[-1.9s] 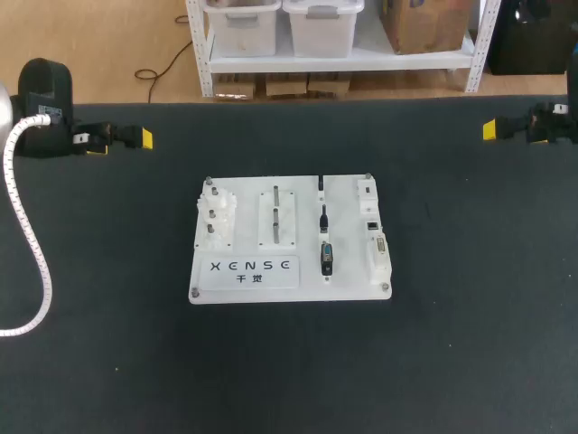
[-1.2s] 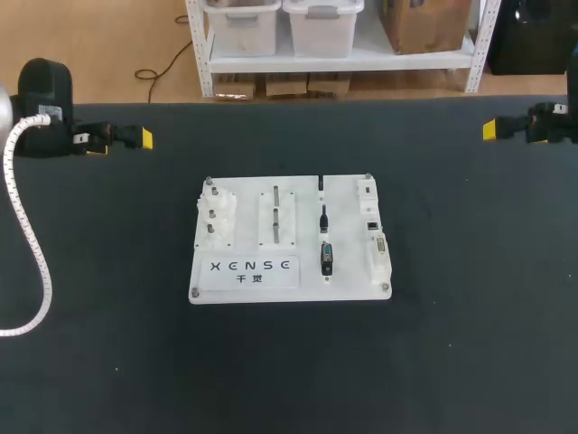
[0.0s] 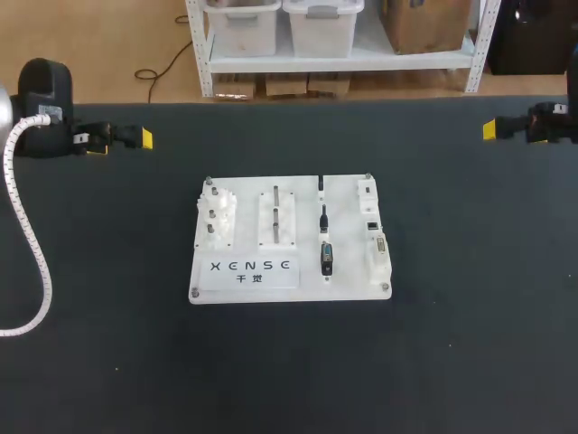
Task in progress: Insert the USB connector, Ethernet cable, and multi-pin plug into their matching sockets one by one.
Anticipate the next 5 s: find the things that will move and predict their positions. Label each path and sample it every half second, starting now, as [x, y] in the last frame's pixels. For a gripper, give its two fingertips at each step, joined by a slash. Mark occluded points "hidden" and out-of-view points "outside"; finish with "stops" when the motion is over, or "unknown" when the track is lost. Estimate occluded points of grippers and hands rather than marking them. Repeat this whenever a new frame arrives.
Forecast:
robot's right gripper: [486, 134]/[526, 137] [486, 134]/[526, 137] [486, 134]/[526, 137] [486, 134]/[526, 137] [486, 134]/[526, 137] [486, 134]/[526, 137] [479, 136]/[519, 136] [397, 140]/[443, 141] [338, 156]/[389, 157] [317, 170]/[371, 167] [316, 173]/[370, 168]

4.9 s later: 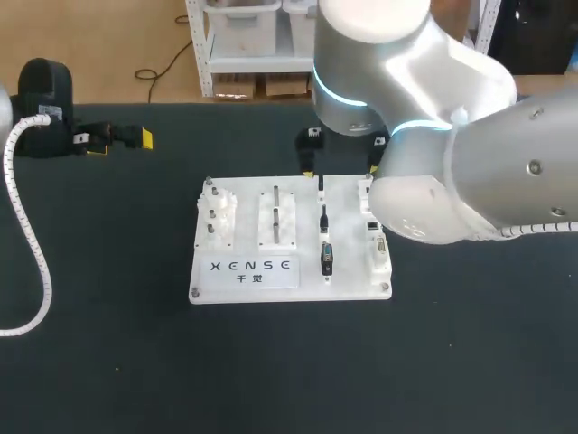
robot's right gripper: [316, 173]/[370, 168] [316, 173]/[370, 169] [317, 186]/[371, 181] [310, 184]/[362, 181] [303, 186]/[354, 185] [301, 180]/[351, 180] [297, 185]/[348, 185] [297, 184]/[347, 185] [316, 184]/[336, 185] [318, 188]/[328, 188] [320, 187]/[325, 187]

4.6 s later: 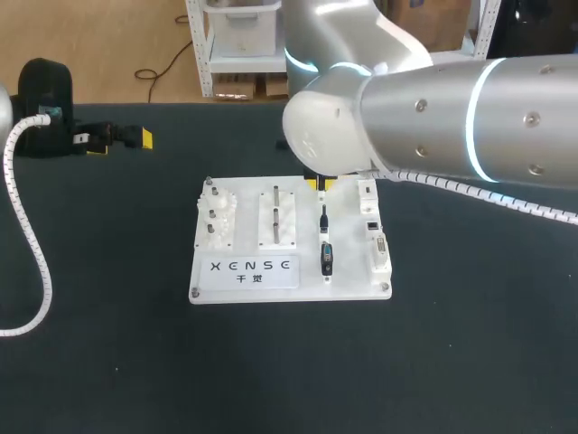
small black USB connector: [321, 184] [321, 182] [321, 180] [323, 175] [337, 165] [363, 170] [367, 178] [368, 180] [368, 181] stops
robot's right gripper: [319, 188]/[326, 188] [321, 187]/[326, 187] [320, 185]/[325, 185] [321, 178]/[326, 178] [337, 166]/[342, 166] [364, 172]/[369, 172] [366, 181]/[372, 181] [368, 184]/[373, 184] [368, 185]/[373, 185] [368, 186]/[374, 186] [370, 191]/[376, 191]

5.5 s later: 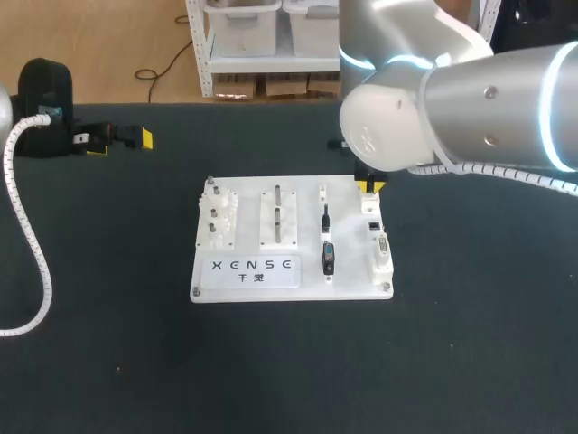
black Ethernet plug: [325, 219] [323, 219] [323, 219] [323, 219] [323, 219] [323, 219] [324, 219] [325, 218] [326, 216] [339, 206] [357, 203]
robot's right gripper: [370, 190]/[376, 191] [340, 177]/[378, 178] [314, 193]/[368, 193] [305, 219]/[359, 217] [303, 226]/[356, 223] [315, 228]/[338, 226] [318, 227]/[330, 226] [322, 226]/[330, 225] [323, 223]/[331, 222] [330, 213]/[338, 213] [358, 209]/[367, 209]

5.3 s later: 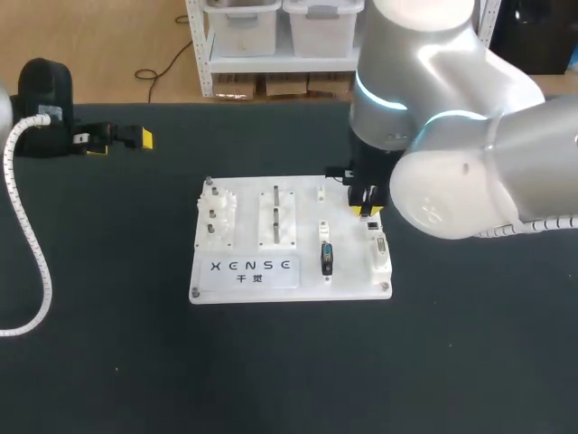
black Ethernet plug: [366, 206] [373, 212] [375, 213] [375, 213] [374, 216] [375, 217] [374, 216] [374, 216] [374, 216] hidden hidden
robot's right gripper: [362, 212]/[370, 212] [369, 216]/[378, 216] [372, 218]/[381, 218] [372, 218]/[380, 218] [371, 221]/[380, 221] [372, 223]/[381, 223] [356, 209]/[385, 210] [322, 210]/[378, 208] [310, 239]/[367, 234] [304, 254]/[362, 250] [309, 254]/[365, 251]

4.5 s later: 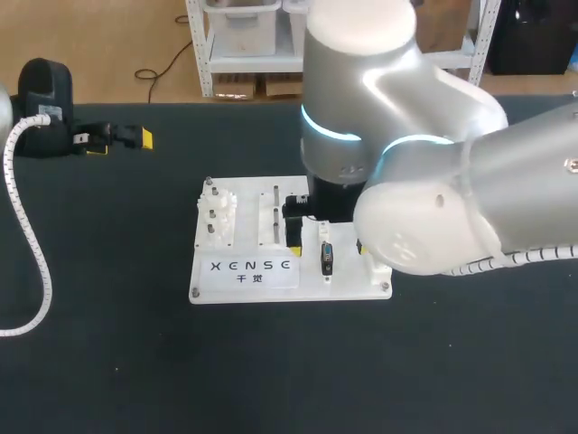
black and blue multi-pin plug: [327, 259] [327, 259] [327, 259] [327, 259] [327, 259] [328, 259] [327, 259] [327, 259] [327, 256] [331, 242] [355, 227]
robot's right gripper: [304, 254]/[362, 250] [309, 254]/[365, 251] [311, 258]/[368, 253] [306, 263]/[362, 256] [314, 264]/[348, 259] [325, 264]/[339, 262] [324, 265]/[337, 264] [324, 265]/[335, 264] [324, 263]/[334, 263] [325, 248]/[336, 248] [349, 227]/[359, 227]

